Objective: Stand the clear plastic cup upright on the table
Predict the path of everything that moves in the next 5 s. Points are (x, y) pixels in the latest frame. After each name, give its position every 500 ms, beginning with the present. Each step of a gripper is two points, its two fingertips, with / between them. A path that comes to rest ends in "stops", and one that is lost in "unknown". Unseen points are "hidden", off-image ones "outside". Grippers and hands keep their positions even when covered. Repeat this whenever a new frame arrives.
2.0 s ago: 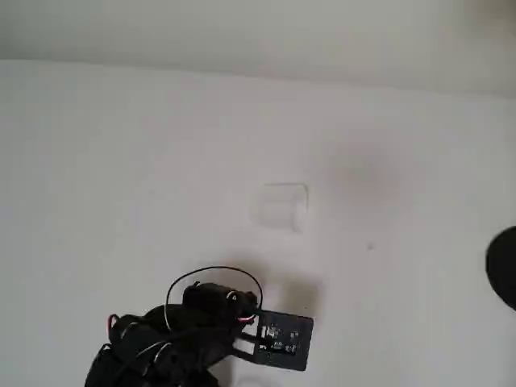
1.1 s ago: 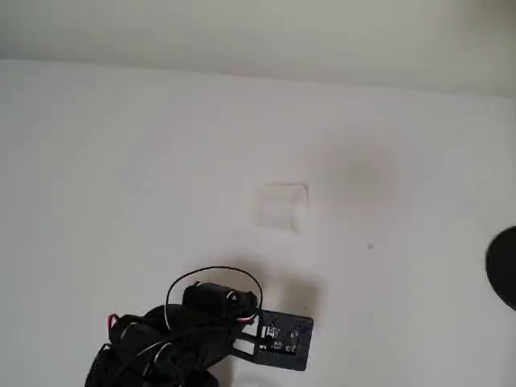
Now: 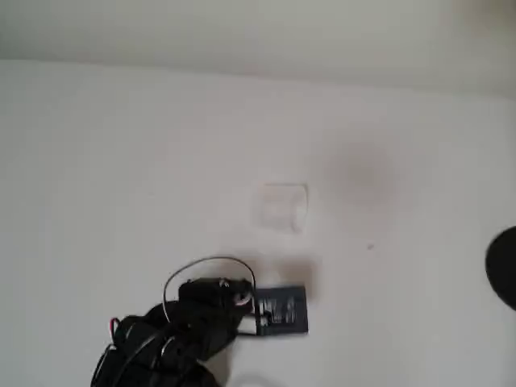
clear plastic cup: (282, 207) (282, 207) (282, 207) (278, 195) (262, 147) (272, 169) (289, 204) stops
gripper: (253, 277)/(253, 276) (245, 239)/(246, 171) (272, 220)/(290, 162) (291, 216)/(301, 180) (274, 125)/(250, 80) (290, 165)/(249, 148) (312, 212)/(255, 194) (306, 215)/(237, 185) (287, 216)/(262, 174) (256, 290)/(256, 290) (256, 290)/(256, 290)

